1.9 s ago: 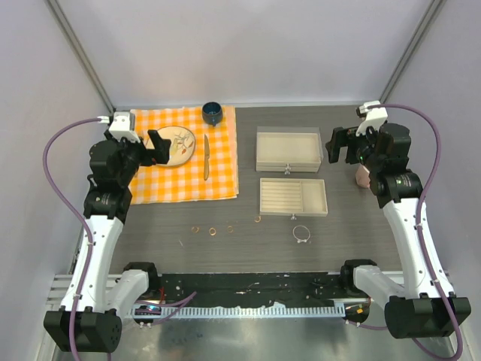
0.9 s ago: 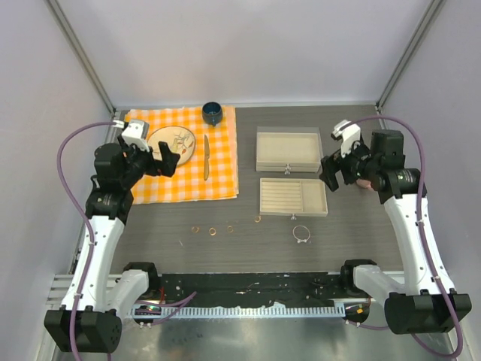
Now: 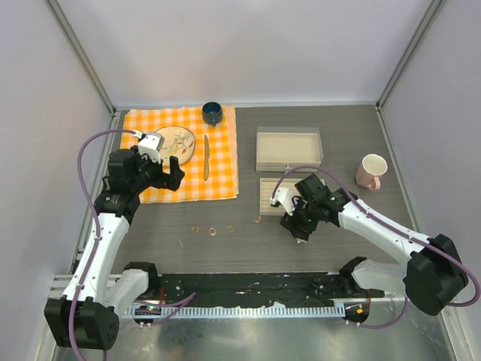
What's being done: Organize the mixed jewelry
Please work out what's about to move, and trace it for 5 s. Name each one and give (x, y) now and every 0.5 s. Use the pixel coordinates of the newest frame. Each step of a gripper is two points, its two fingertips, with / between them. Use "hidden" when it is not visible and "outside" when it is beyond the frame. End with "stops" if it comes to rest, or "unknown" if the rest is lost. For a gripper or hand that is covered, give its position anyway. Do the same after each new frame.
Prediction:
silver bracelet: (301, 234) (301, 234) (302, 234) (302, 235) hidden hidden hidden hidden (312, 197) (312, 197) hidden
left gripper: (183, 174)/(174, 158) (182, 175)/(174, 159) (182, 176)/(175, 159) (182, 176)/(175, 159) (183, 176)/(176, 159) (183, 174)/(177, 158) (184, 174)/(177, 158) (184, 175)/(177, 159) (186, 183)/(180, 168) (186, 190)/(183, 175) (186, 197)/(184, 182)
right gripper: (295, 235)/(282, 222) (291, 239)/(276, 228) (291, 240)/(277, 230) (291, 238)/(280, 231) (288, 227)/(283, 223) (291, 206)/(287, 202) (295, 195)/(291, 191) (298, 197)/(289, 188) (297, 186)/(287, 176) (280, 193)/(268, 182) (257, 210)/(244, 199)

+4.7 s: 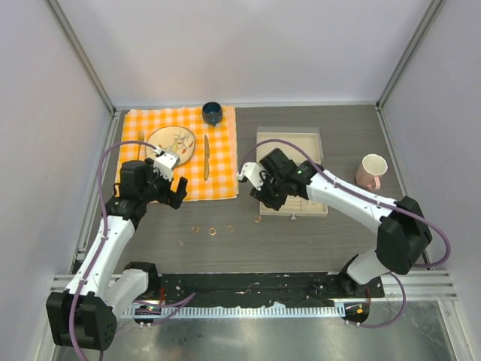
left gripper: (186, 193)/(183, 178) (186, 200)/(185, 185) (186, 203)/(186, 189) stops
right gripper: (265, 205)/(252, 193) (249, 215)/(236, 205) (246, 221)/(233, 212) (252, 224)/(239, 215) (254, 221)/(241, 210) (253, 217)/(242, 205) (251, 217)/(240, 205) stops

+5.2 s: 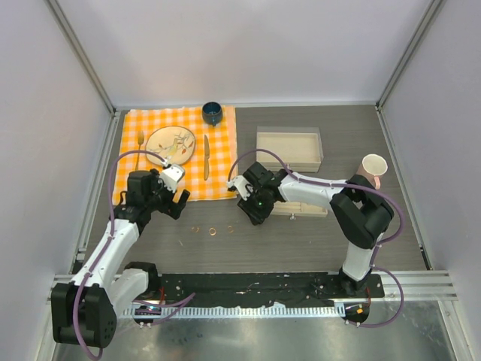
gold ring: hidden hidden (256, 221) (256, 220) (256, 220) (256, 220) (257, 221) (257, 223) (252, 210) (238, 181) (230, 164)
left gripper: (185, 205)/(188, 191) (185, 205)/(188, 191) (185, 206)/(188, 192) (185, 206)/(188, 192) (184, 206)/(187, 193) (184, 206)/(187, 193) (184, 206)/(187, 193) (184, 206)/(187, 193) (192, 201)/(188, 187) (209, 182)/(197, 164) (221, 166)/(203, 145)
right gripper: (250, 217)/(238, 204) (249, 215)/(239, 203) (249, 214)/(238, 202) (248, 213)/(238, 202) (248, 213)/(238, 202) (249, 213)/(240, 204) (249, 213)/(240, 205) (247, 211)/(243, 207) (240, 198)/(237, 194) (230, 171)/(226, 167) (223, 154)/(220, 151)

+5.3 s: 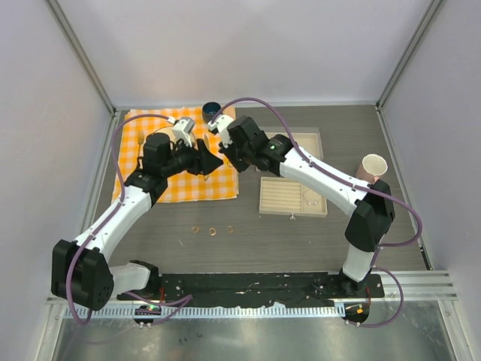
left gripper: (222, 162)/(203, 141) (224, 162)/(207, 145) (225, 162)/(210, 149) (227, 162)/(214, 153) (227, 163)/(218, 155) (228, 163)/(222, 158) (227, 162)/(225, 160) (227, 162)/(227, 161) (231, 162)/(230, 161) (235, 164)/(234, 162) (236, 166)/(235, 165)
right gripper: (223, 153)/(220, 150) (223, 152)/(220, 149) (223, 151)/(220, 148) (222, 150)/(219, 147) (222, 150)/(219, 147) (222, 150)/(219, 147) (222, 150)/(219, 147) (224, 153)/(220, 144) (233, 158)/(235, 135) (237, 162)/(248, 132) (236, 166)/(247, 136)

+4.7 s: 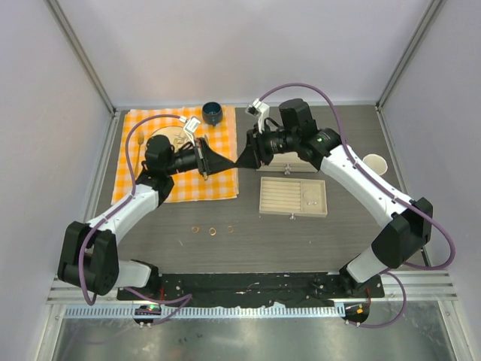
left gripper: (236, 165)/(235, 164) (236, 167)/(235, 165) (236, 168)/(235, 166) (235, 168)/(235, 166) (235, 167)/(234, 165) (233, 168)/(225, 160) (222, 163)/(191, 141) (215, 163)/(186, 141) stops
right gripper: (235, 165)/(247, 134) (236, 167)/(247, 138) (236, 168)/(245, 147) (236, 167)/(240, 158) (235, 166)/(237, 163) (240, 167)/(241, 165) (264, 169)/(264, 166) (269, 167)/(268, 163) (267, 179)/(266, 176) (263, 184)/(262, 181) (261, 186)/(260, 183)

